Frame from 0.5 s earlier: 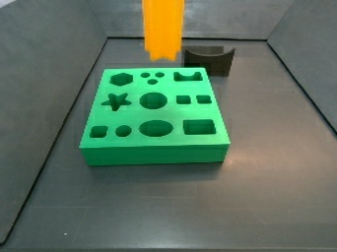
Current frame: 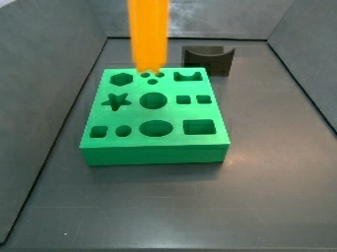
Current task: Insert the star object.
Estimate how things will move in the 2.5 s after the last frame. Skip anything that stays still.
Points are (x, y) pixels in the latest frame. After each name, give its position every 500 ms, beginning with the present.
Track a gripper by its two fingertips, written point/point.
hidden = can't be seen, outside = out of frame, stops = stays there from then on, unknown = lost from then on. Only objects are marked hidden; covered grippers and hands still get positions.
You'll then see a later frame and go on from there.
orange star peg: (148, 26) (130, 45) (114, 61) (111, 62) (111, 64) (112, 70)
robot gripper: outside outside (92, 45)/(122, 48) (92, 43)/(116, 50) (94, 44)/(113, 54) (98, 51)/(114, 62)

